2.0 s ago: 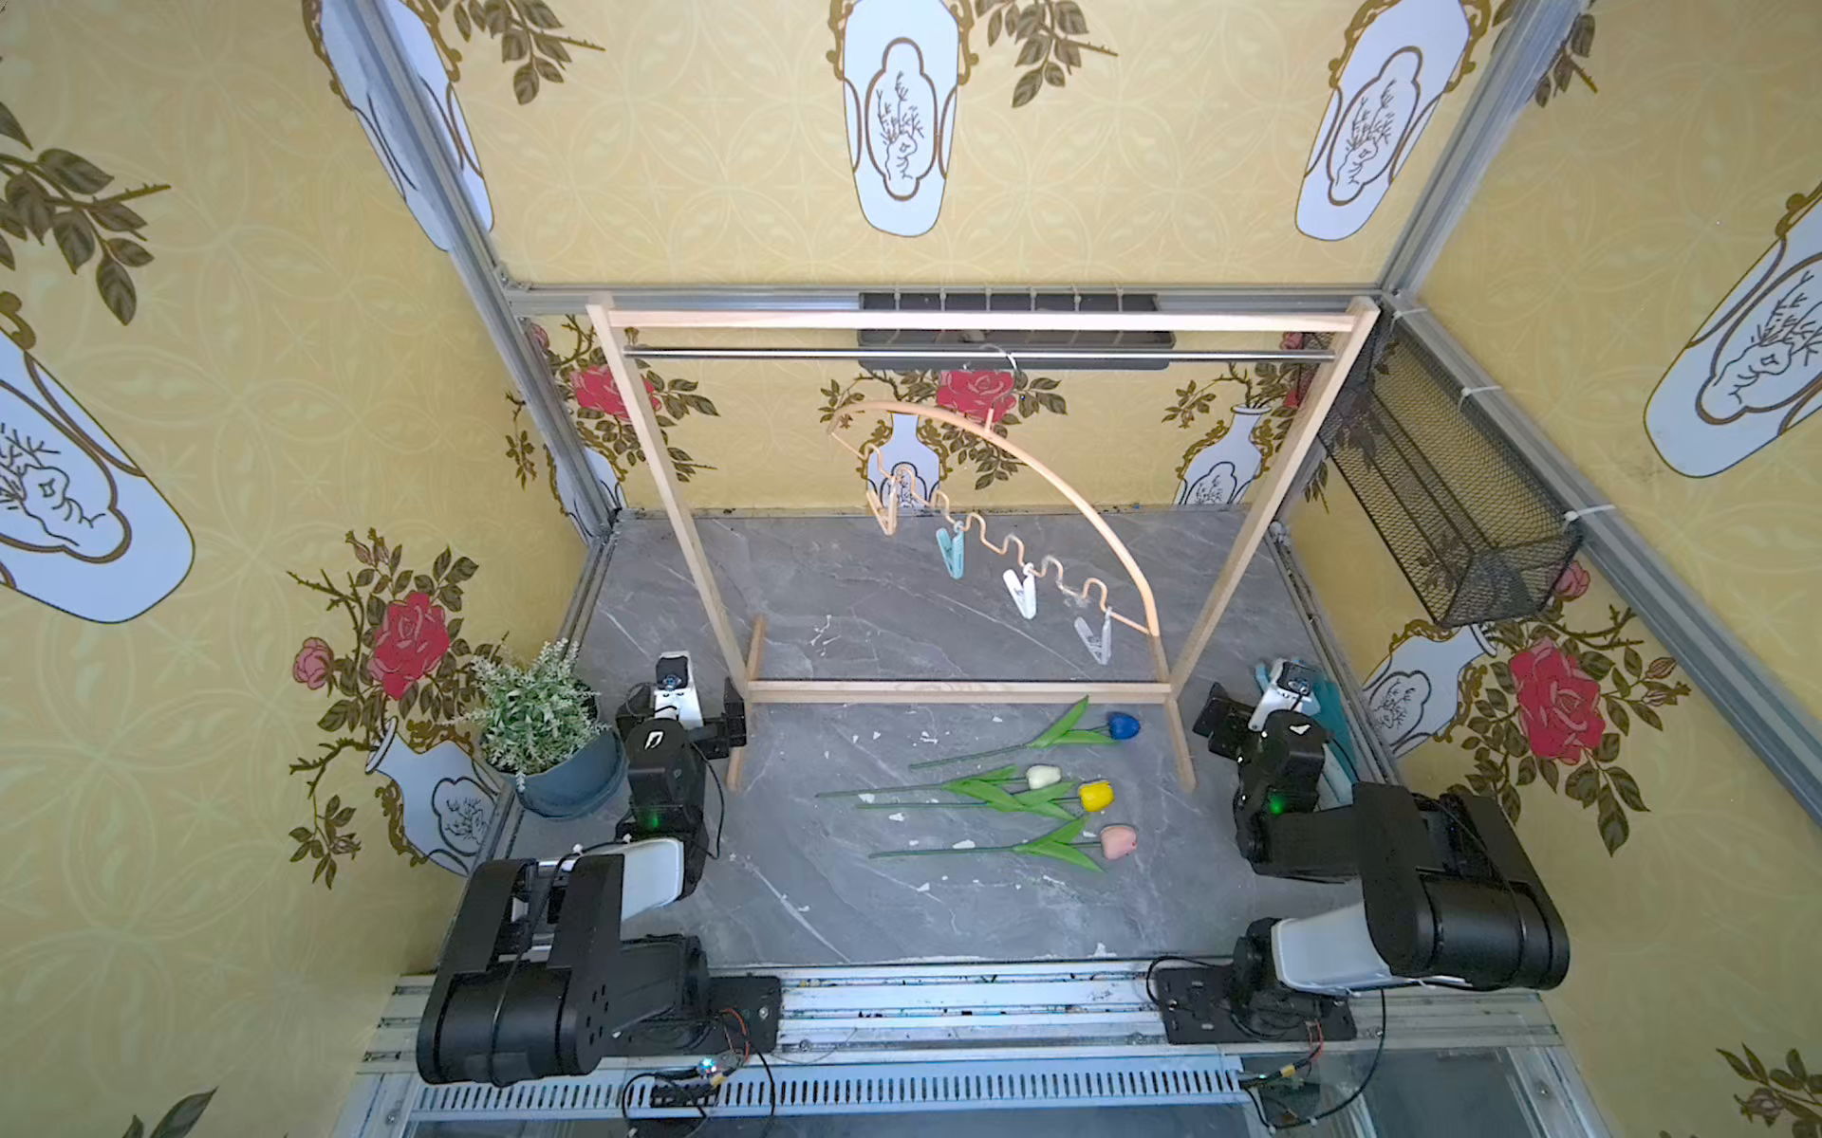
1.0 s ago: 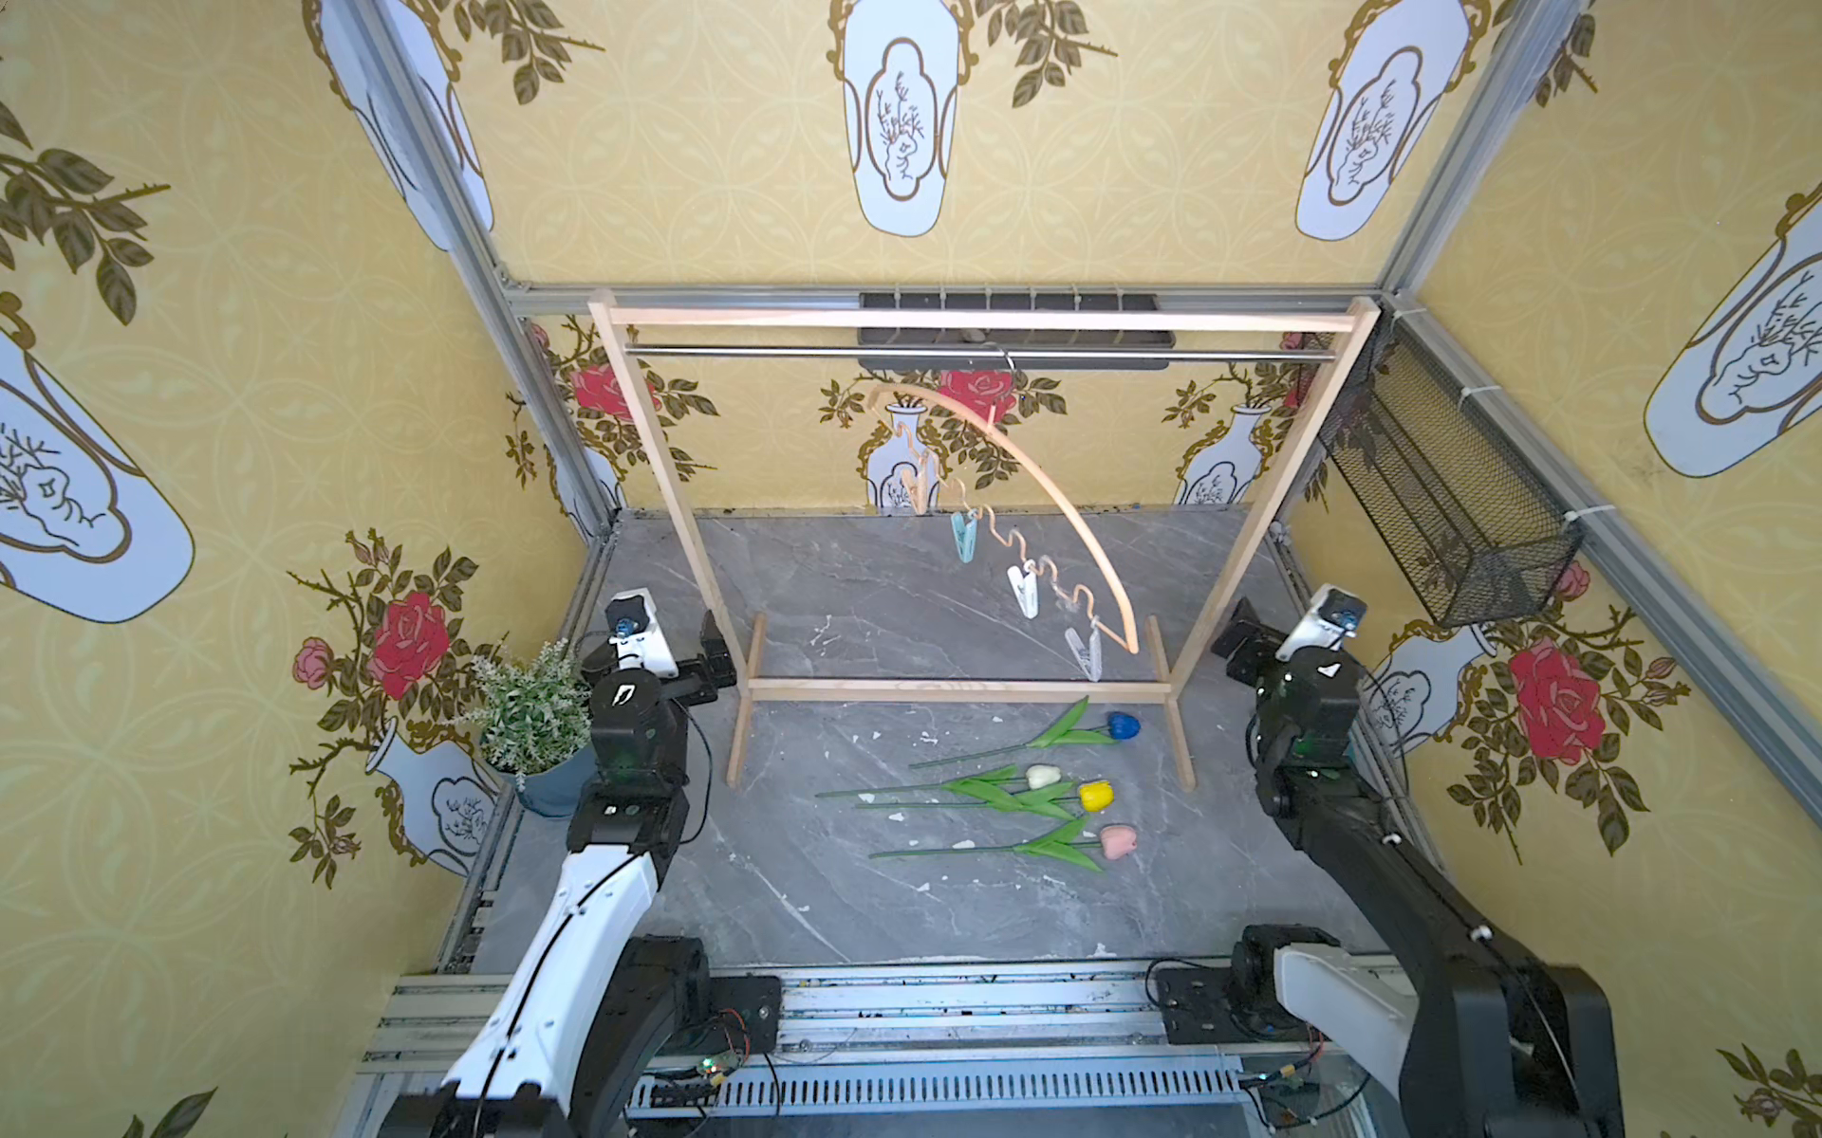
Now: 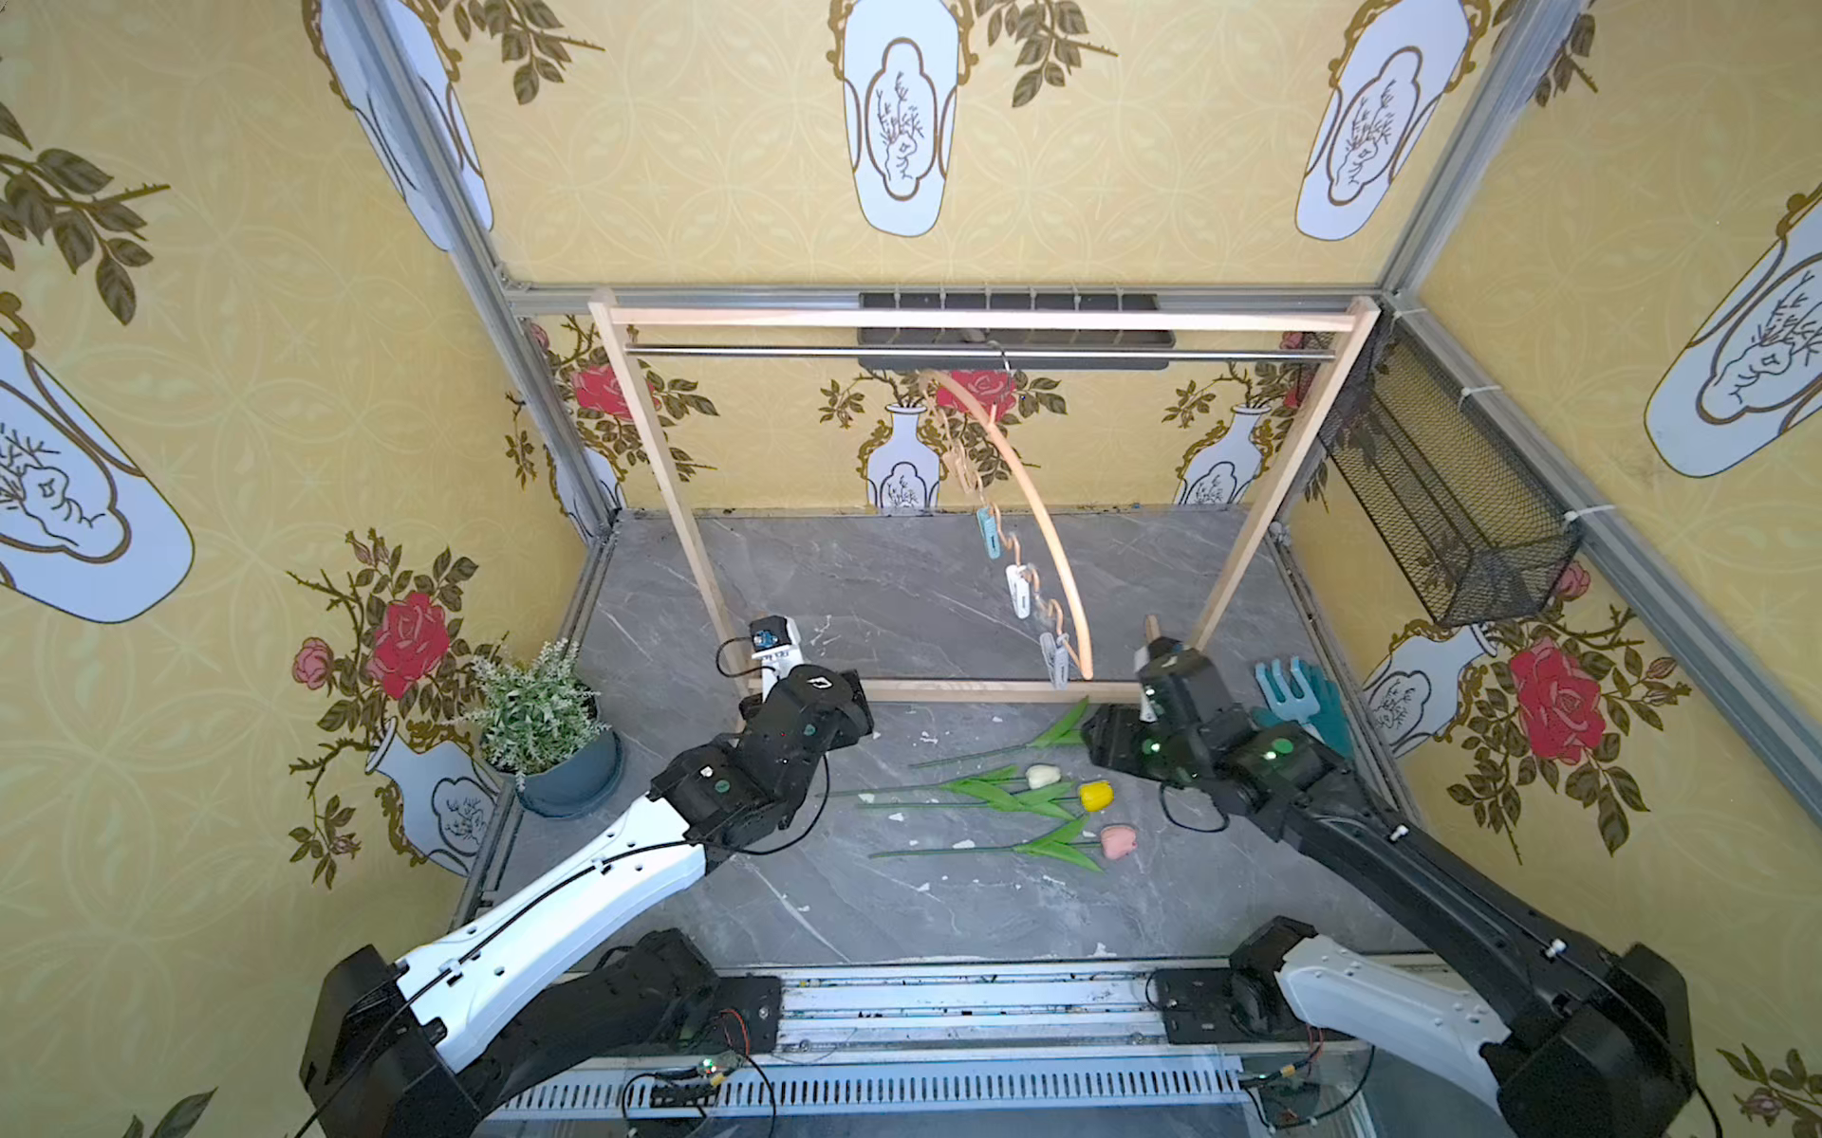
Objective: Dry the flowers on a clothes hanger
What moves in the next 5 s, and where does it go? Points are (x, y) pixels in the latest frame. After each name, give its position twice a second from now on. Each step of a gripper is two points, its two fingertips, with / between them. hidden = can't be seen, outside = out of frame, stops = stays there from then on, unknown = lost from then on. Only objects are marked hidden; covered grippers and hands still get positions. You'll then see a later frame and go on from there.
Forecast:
pink tulip: (1031, 845) (1031, 845) (1031, 845) (1031, 845) (1027, 852) (1006, 871) (971, 838) (945, 818) (937, 811) (939, 802) (953, 800)
curved peach hanger with clothespins: (1019, 523) (985, 526) (996, 528) (972, 524) (974, 524) (963, 516) stops
left gripper: (803, 683)/(857, 674) (789, 711)/(837, 708) (782, 738)/(827, 738) (778, 743)/(823, 743) (780, 745)/(826, 745) (779, 743)/(824, 741) (798, 734)/(833, 729) (868, 734)/(881, 731) (895, 730)/(901, 727) (899, 715)/(905, 710) (895, 706)/(902, 702)
right gripper: (1088, 723)/(1104, 760) (979, 811)/(996, 856) (967, 817)/(987, 856) (962, 830)/(981, 867) (961, 842)/(976, 864) (958, 841)/(966, 850) (926, 798)/(934, 806) (904, 761)/(910, 767) (897, 746)/(902, 754) (914, 754)/(920, 760) (928, 760)/(934, 766)

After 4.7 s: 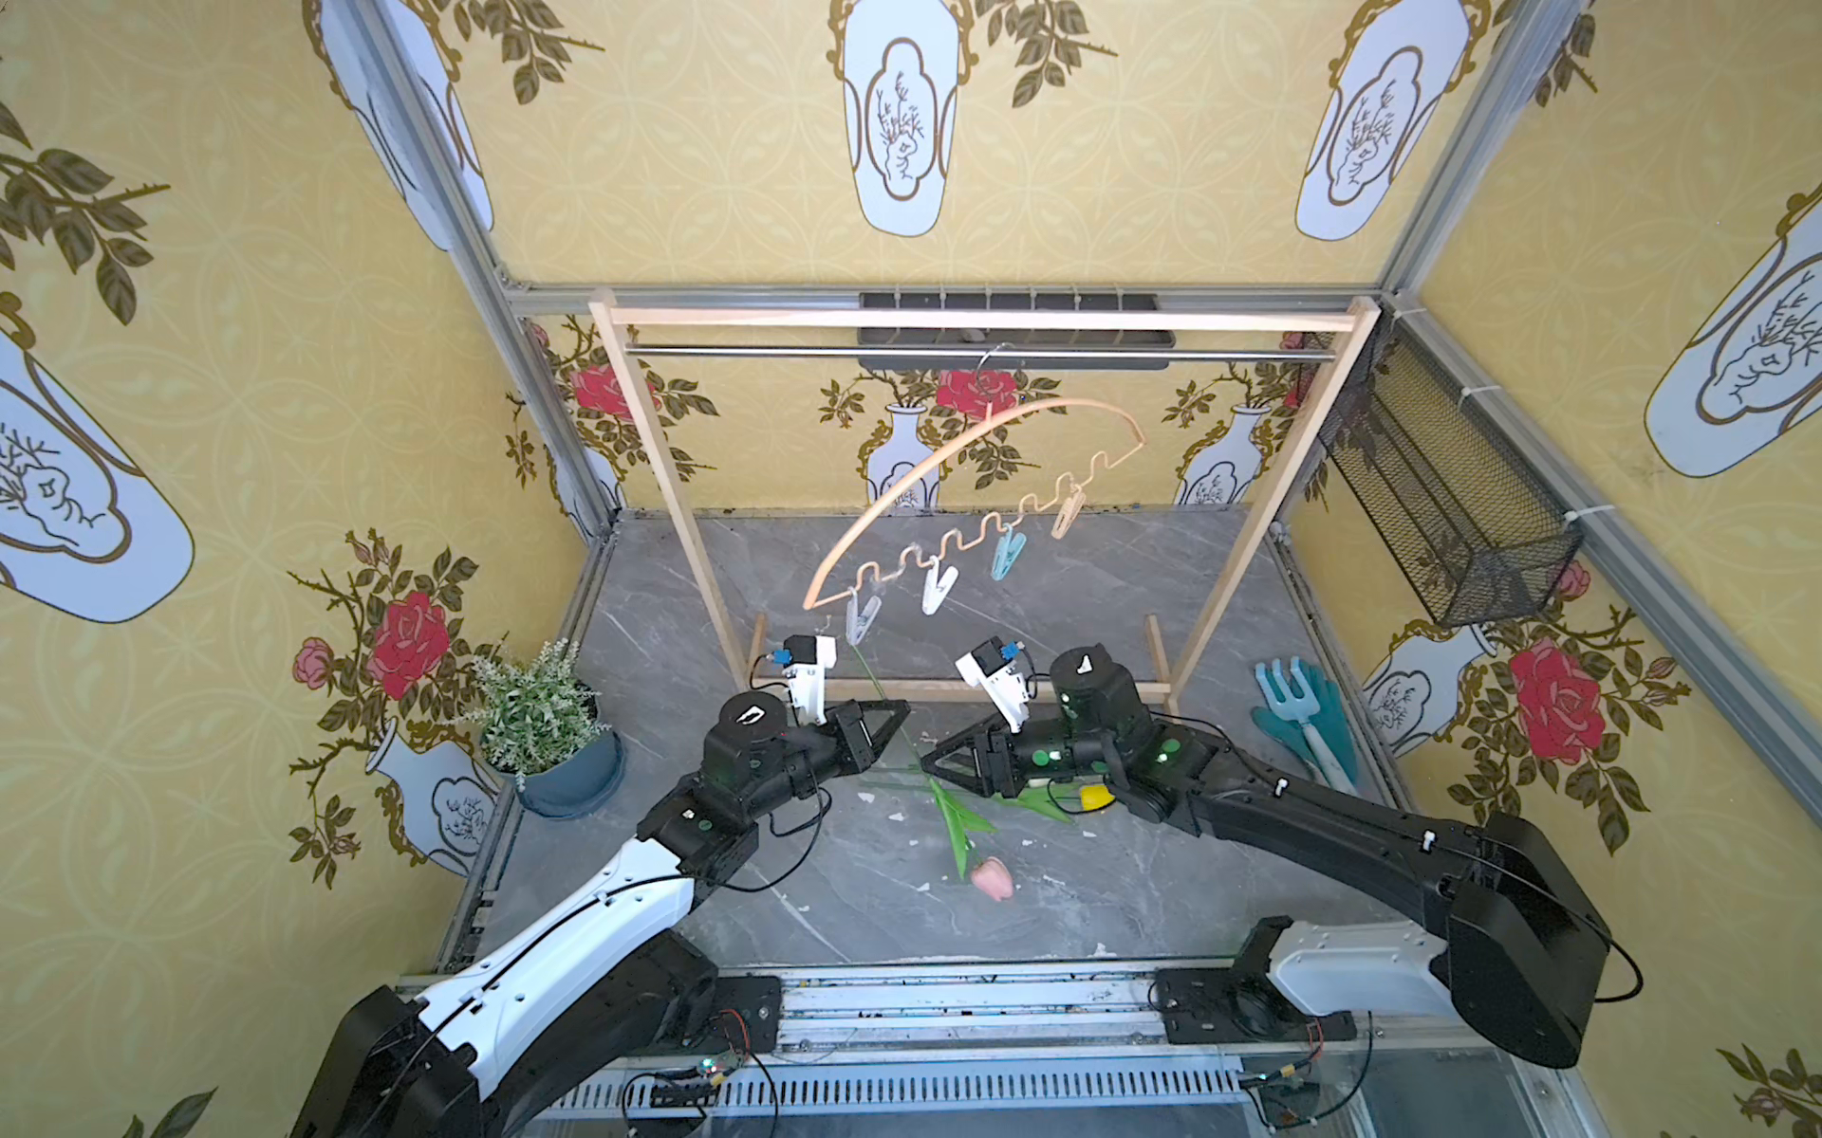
pink tulip: (945, 799) (958, 801) (970, 802) (1017, 735) (1066, 663) (1116, 591) (1104, 579) (1091, 584) (1067, 588) (1044, 593) (1039, 597)
left gripper: (905, 708)/(911, 706) (890, 704)/(897, 700) (875, 700)/(883, 695) (861, 660)/(872, 653) (846, 617)/(860, 610) (832, 575)/(849, 566) (874, 555)/(891, 546) (915, 539)/(930, 528) (940, 518)/(952, 509) (958, 510)/(969, 501) (953, 503)/(965, 492)
right gripper: (920, 760)/(925, 765) (932, 760)/(938, 767) (944, 760)/(950, 768) (998, 692)/(1003, 701) (1055, 620)/(1059, 629) (1112, 548)/(1115, 557) (1096, 536)/(1099, 545) (1080, 539)/(1083, 548) (1053, 547)/(1056, 555) (1028, 555)/(1031, 564) (1020, 558)/(1023, 566)

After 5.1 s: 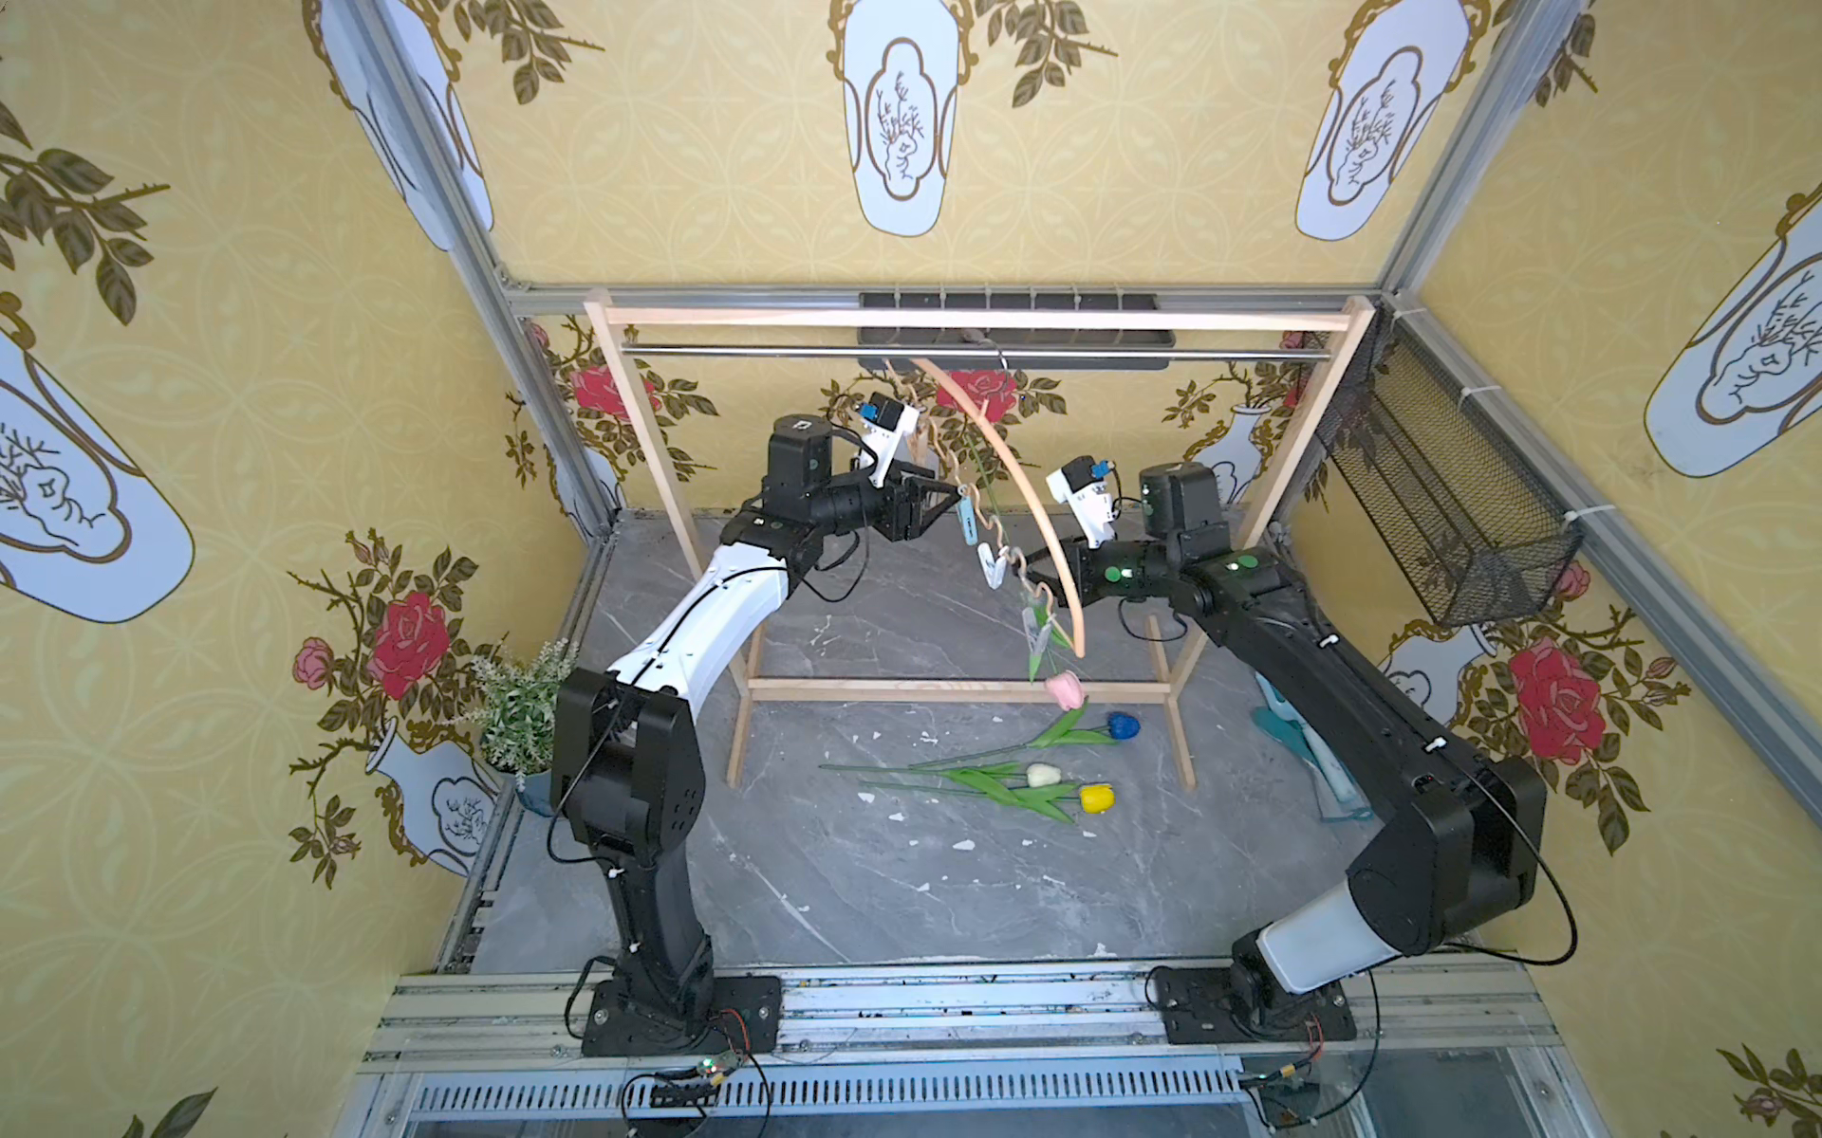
pink tulip: (1039, 597) (1060, 608) (1057, 618) (1052, 622) (1044, 591) (1036, 572) (1030, 572) (1027, 575) (1025, 580) (1014, 582) (987, 582)
left gripper: (951, 501)/(962, 489) (940, 525)/(952, 513) (913, 543)/(927, 531) (891, 554)/(908, 543) (914, 528)/(928, 518) (931, 507)/(942, 498) (937, 495)/(949, 486) stops
right gripper: (1019, 558)/(1022, 566) (1043, 571)/(1046, 580) (1037, 581)/(1040, 589) (1030, 585)/(1033, 594) (1025, 557)/(1028, 566) (1019, 541)/(1022, 550) (1013, 543)/(1016, 552) (1010, 544)/(1013, 552) (1008, 547)/(1011, 555) (999, 551)/(1002, 559) (974, 550)/(977, 559)

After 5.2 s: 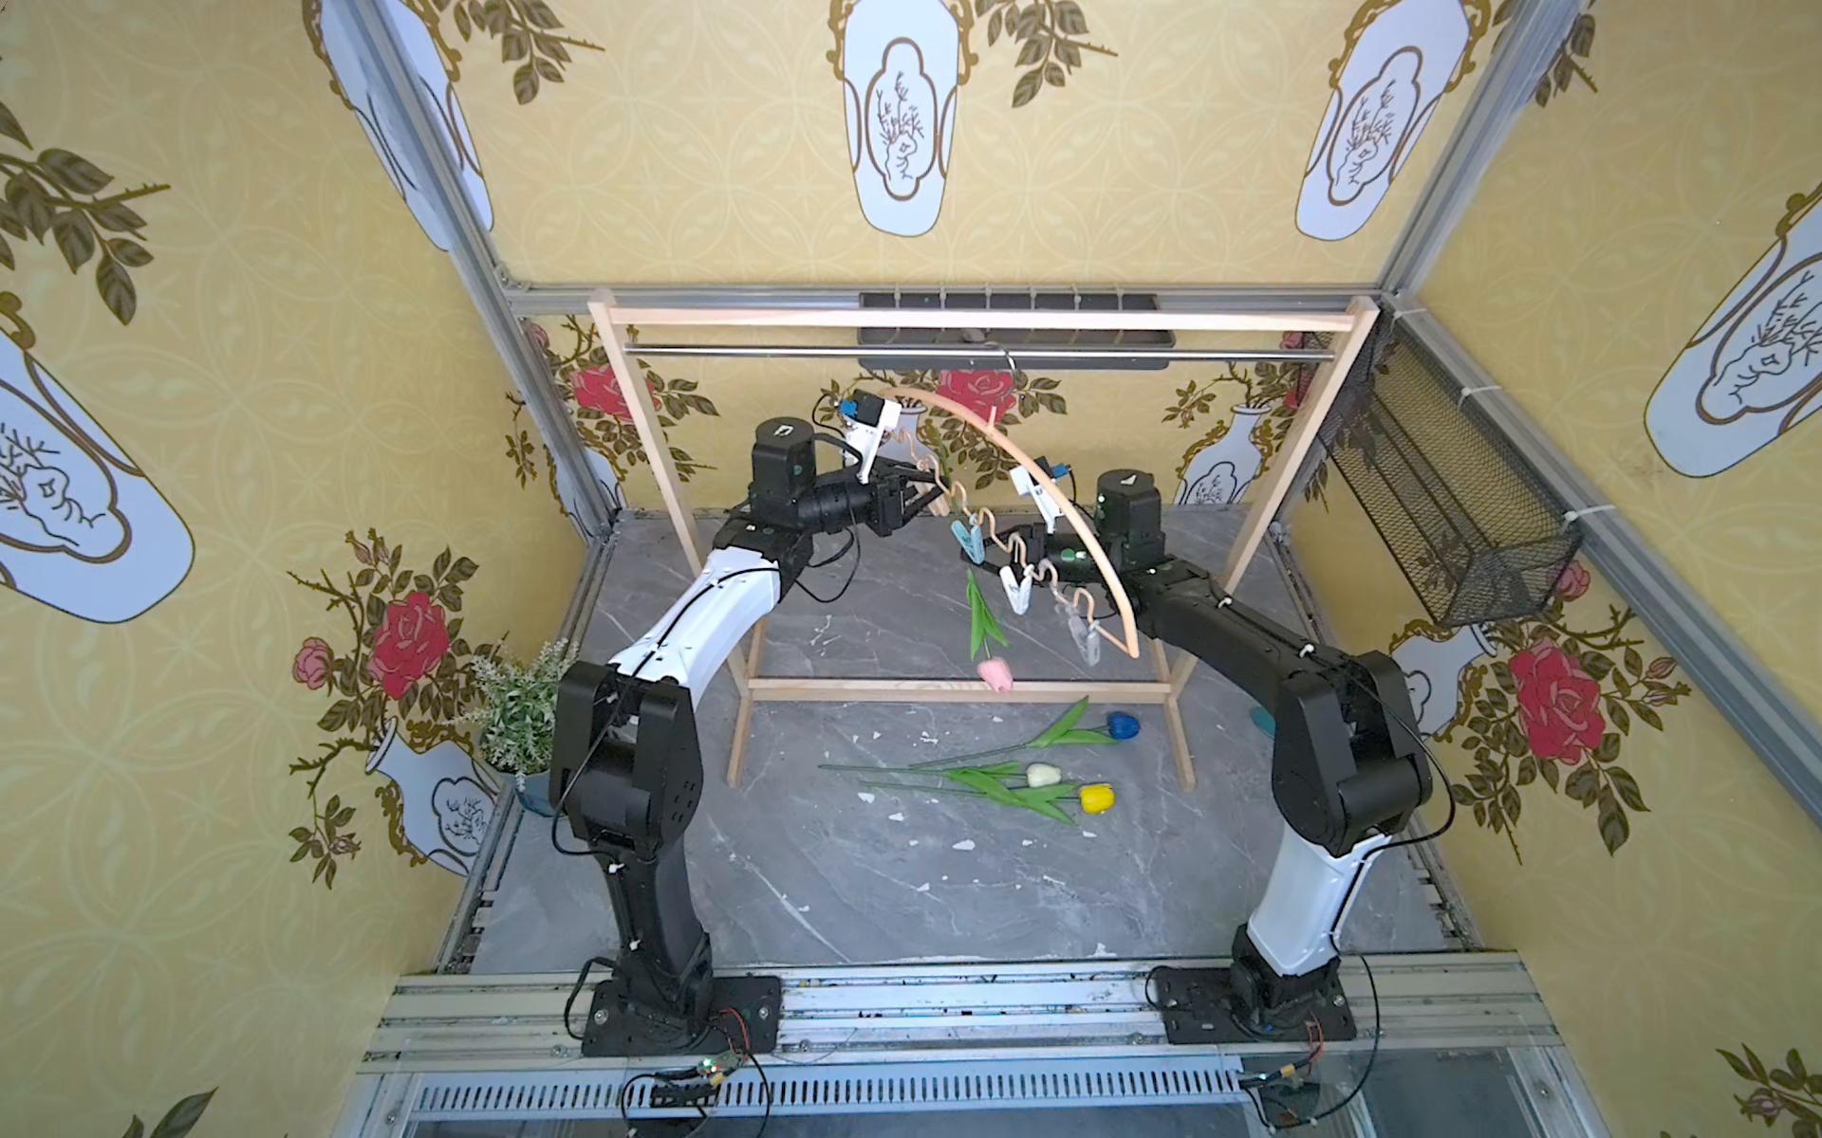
pink tulip: (971, 580) (963, 574) (957, 570) (954, 571) (958, 574) (951, 570) (912, 536) (940, 578) (912, 548) (922, 570) (918, 548)
left gripper: (937, 492)/(942, 486) (941, 494)/(946, 489) (942, 497)/(948, 491) (945, 498)/(950, 492) (950, 509)/(962, 500) (927, 527)/(942, 516) (890, 573)/(907, 561) (843, 671)/(861, 657) (855, 713)/(872, 698) (867, 736)/(886, 716) (840, 772)/(857, 752)
right gripper: (959, 549)/(962, 558) (949, 541)/(952, 549) (943, 536)/(946, 544) (940, 537)/(943, 546) (946, 541)/(950, 551) (960, 546)/(970, 562) (1000, 589)/(1015, 603) (1015, 700)/(1033, 715) (1000, 748)/(1017, 765) (974, 785)/(991, 808) (974, 776)/(991, 801)

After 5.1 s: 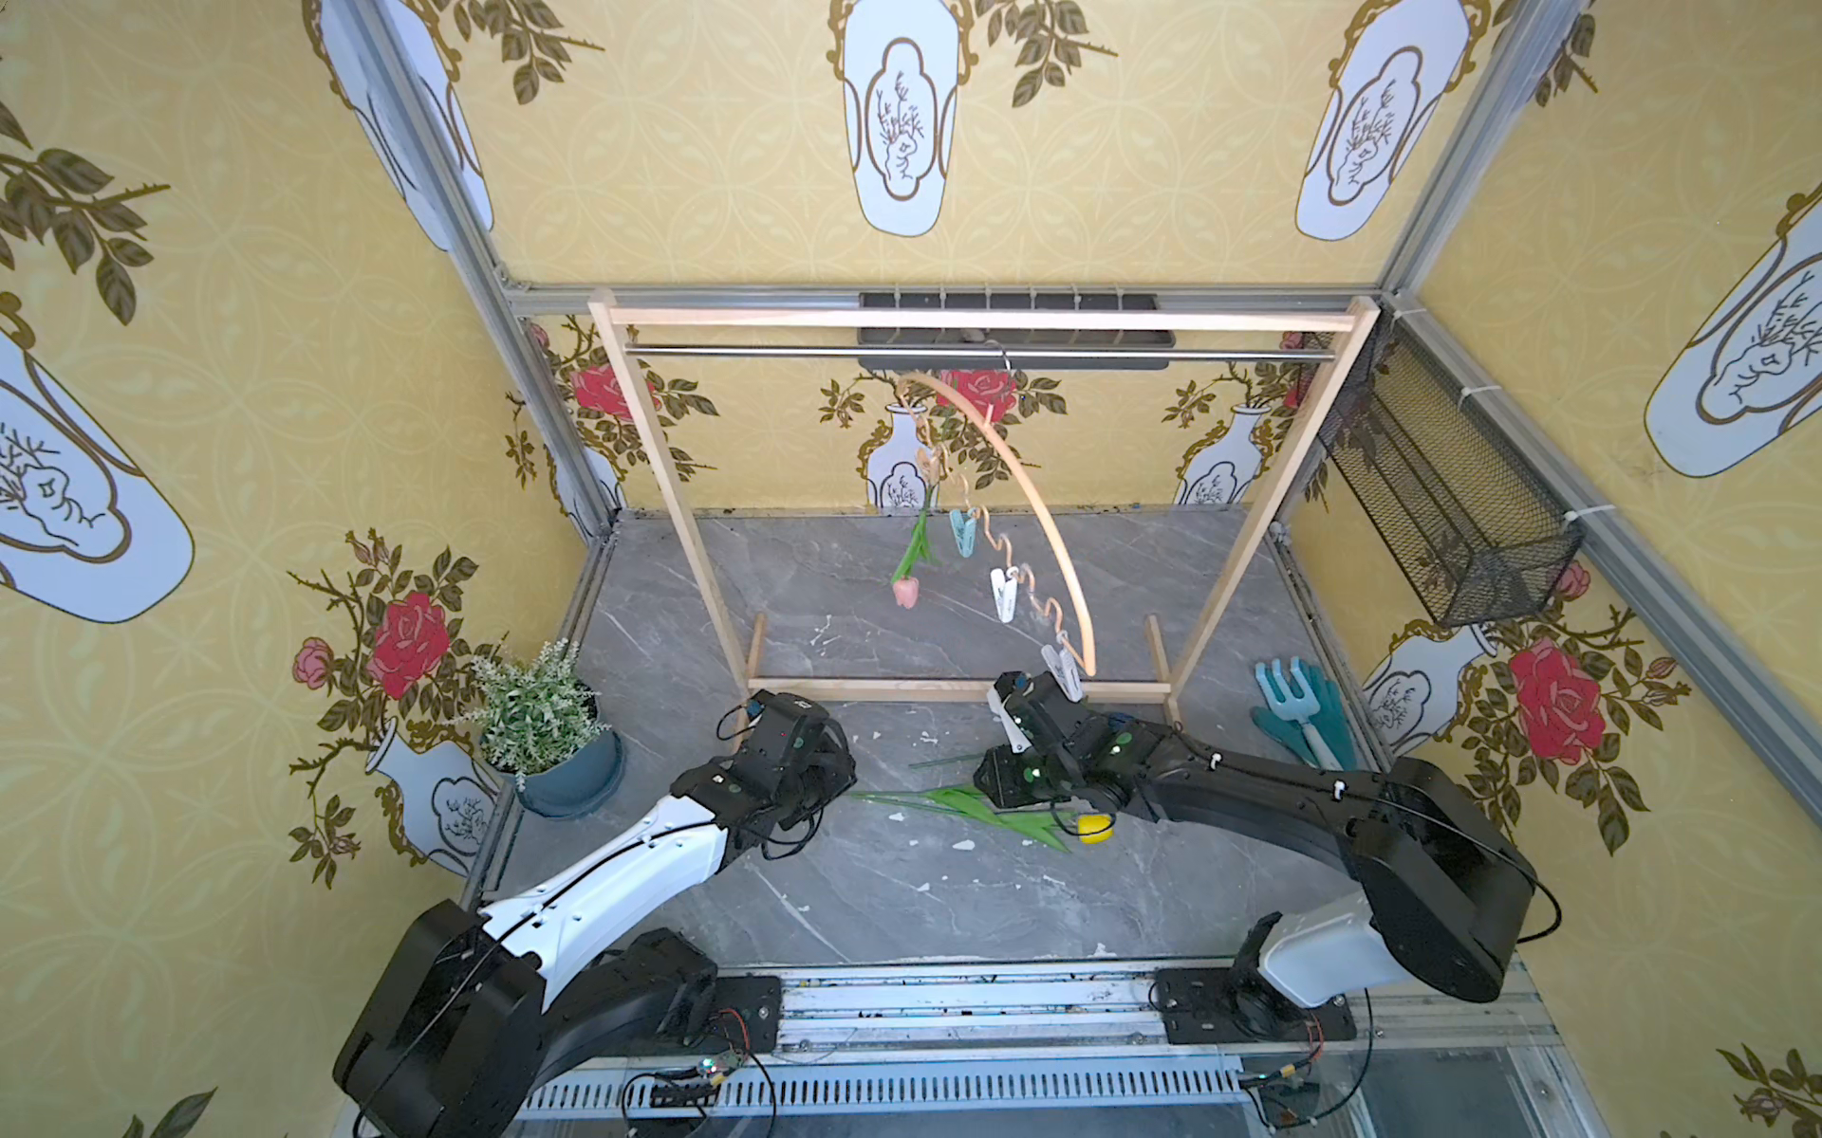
left gripper: (834, 780)/(851, 760) (885, 760)/(905, 737) (902, 757)/(923, 735) (918, 755)/(940, 732) (937, 756)/(959, 734) (944, 764)/(964, 744) (935, 768)/(955, 748) (927, 770)/(948, 749) (935, 767)/(955, 744) (948, 763)/(968, 741) (962, 757)/(982, 737)
right gripper: (974, 774)/(991, 799) (1039, 737)/(1051, 762) (1042, 726)/(1054, 750) (1046, 715)/(1057, 738) (1048, 704)/(1058, 727) (1044, 706)/(1052, 731) (1023, 736)/(1031, 766) (1022, 745)/(1031, 776) (1053, 711)/(1058, 736) (1047, 710)/(1053, 729) (1045, 706)/(1051, 717)

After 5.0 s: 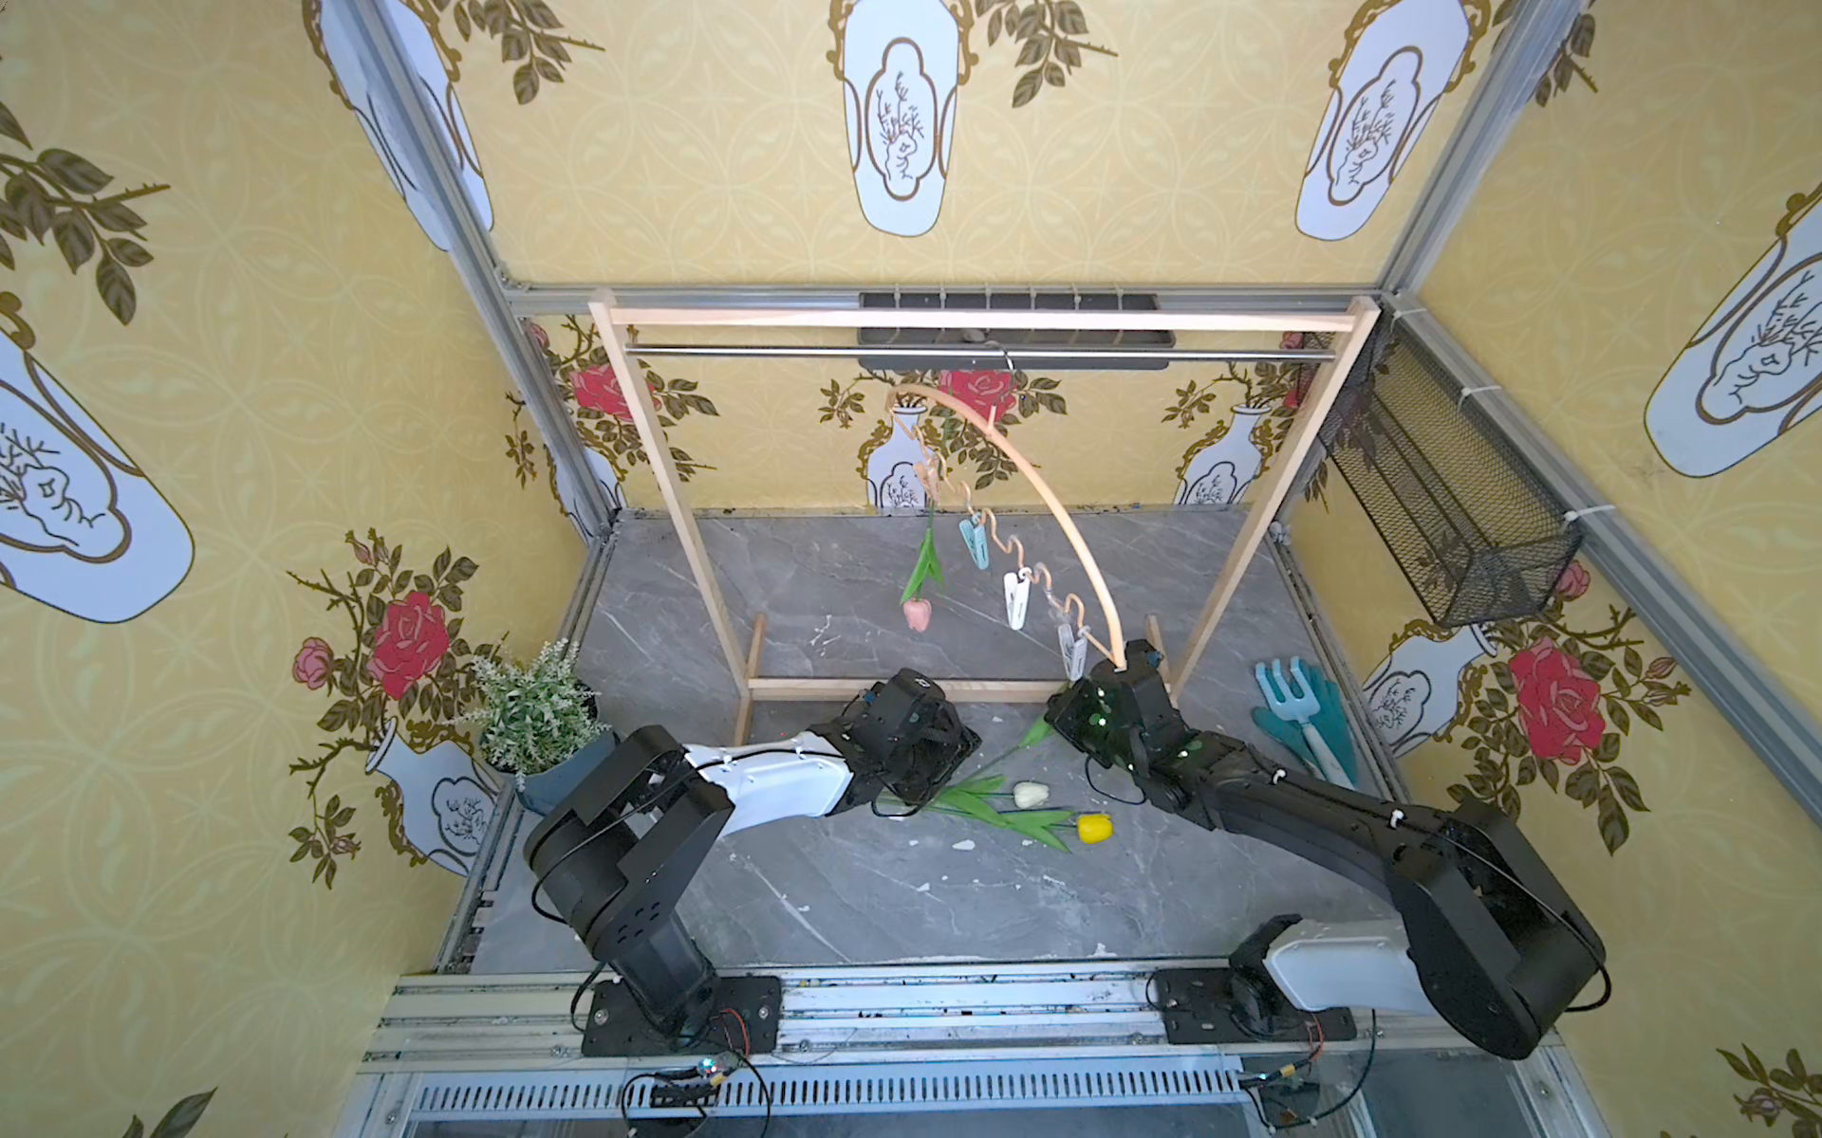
blue tulip: (1036, 731) (1035, 723) (1033, 724) (1032, 740) (1026, 767) (1018, 775) (1015, 767) (1016, 750) (1022, 720) stops
left gripper: (962, 757)/(982, 737) (975, 744)/(991, 725) (988, 756)/(1000, 736) (989, 765)/(998, 747) (973, 776)/(983, 759) (966, 786)/(978, 769) (967, 796)/(981, 781) (971, 801)/(985, 786) (979, 797)/(994, 782) (967, 803)/(986, 788) (942, 805)/(965, 788)
right gripper: (1045, 706)/(1051, 717) (1034, 694)/(1040, 705) (1033, 688)/(1039, 700) (1035, 684)/(1042, 698) (1022, 738)/(1030, 758) (1012, 770)/(1020, 790) (1009, 758)/(1018, 775) (1007, 743)/(1015, 756) (1005, 723)/(1011, 731) (1015, 747)/(1024, 759) (1025, 797)/(1039, 814)

